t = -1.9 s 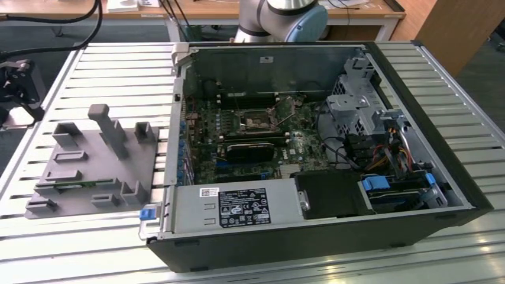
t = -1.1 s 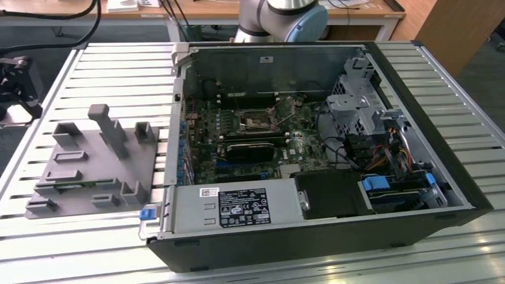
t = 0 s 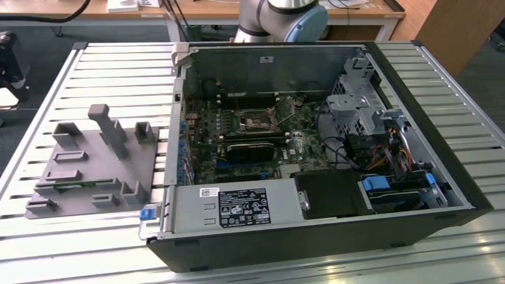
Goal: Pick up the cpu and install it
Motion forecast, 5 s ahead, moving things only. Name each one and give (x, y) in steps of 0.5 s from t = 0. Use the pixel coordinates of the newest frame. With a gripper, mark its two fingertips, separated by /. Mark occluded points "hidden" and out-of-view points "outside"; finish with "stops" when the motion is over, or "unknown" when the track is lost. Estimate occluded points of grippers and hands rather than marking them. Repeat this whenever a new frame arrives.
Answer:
silver square CPU: (0, 99) (0, 91) (0, 84) (0, 80) (3, 79) (10, 79) (18, 79) (25, 78) (33, 78) (40, 77) (46, 76)
gripper: (25, 107)/outside (17, 97)/outside (9, 87)/outside (14, 87)/outside (24, 86)/outside (32, 86)/outside (39, 85)/(5, 88) (47, 85)/(13, 87) (55, 84)/(21, 87) (62, 84)/(28, 86) (68, 83)/(35, 86)

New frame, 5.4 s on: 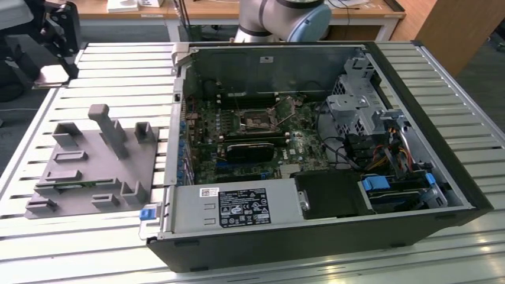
silver square CPU: (51, 76) (58, 76) (65, 76) (70, 75) (75, 75) (78, 74) (83, 74) (87, 73) (92, 73) (97, 73) (103, 72)
gripper: (73, 83)/(40, 85) (79, 82)/(46, 85) (85, 82)/(53, 84) (91, 81)/(58, 84) (95, 81)/(62, 83) (98, 80)/(66, 83) (102, 80)/(70, 82) (107, 79)/(75, 82) (112, 79)/(80, 82) (116, 79)/(84, 81) (122, 79)/(91, 81)

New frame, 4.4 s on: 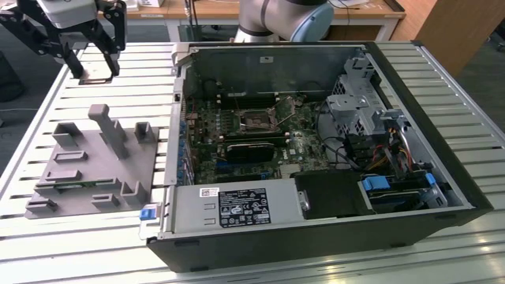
silver square CPU: (95, 73) (102, 72) (108, 72) (115, 72) (120, 72) (124, 71) (129, 71) (133, 70) (137, 70) (142, 69) (146, 69)
gripper: (115, 79)/(83, 81) (120, 79)/(89, 81) (128, 78)/(97, 81) (133, 78)/(102, 80) (138, 77)/(108, 80) (143, 77)/(112, 79) (147, 76)/(117, 79) (151, 76)/(121, 78) (155, 75)/(125, 77) (159, 75)/(129, 77) (162, 74)/(133, 76)

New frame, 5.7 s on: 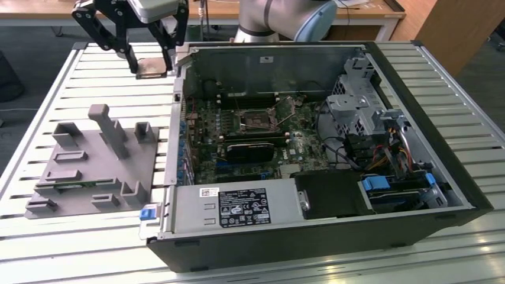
silver square CPU: (151, 68) (155, 67) (160, 67) (164, 66) (168, 66) (171, 65) (176, 64) (184, 63) (192, 62) (203, 60) (214, 59)
gripper: (168, 74)/(139, 76) (172, 73)/(143, 75) (176, 73)/(147, 75) (180, 72)/(151, 74) (184, 72)/(155, 74) (187, 71)/(159, 73) (191, 71)/(163, 73) (198, 69)/(169, 71) (206, 68)/(178, 70) (216, 67)/(189, 68) (226, 65)/(200, 66)

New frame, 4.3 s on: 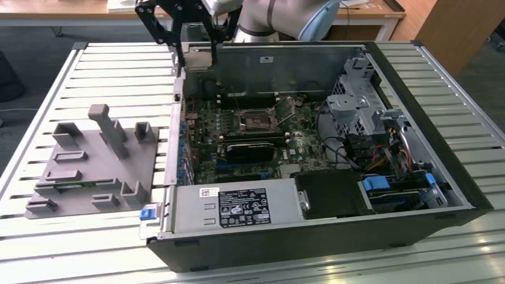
silver square CPU: (198, 61) (209, 59) (221, 58) (235, 56) (248, 54) (258, 53) (268, 52) (272, 52) (274, 51) (277, 51) (279, 50)
gripper: (212, 67)/(184, 69) (222, 65)/(195, 67) (234, 64)/(207, 65) (247, 62)/(221, 64) (258, 60)/(233, 62) (269, 59)/(244, 60) (278, 57)/(254, 58) (285, 55)/(261, 57) stops

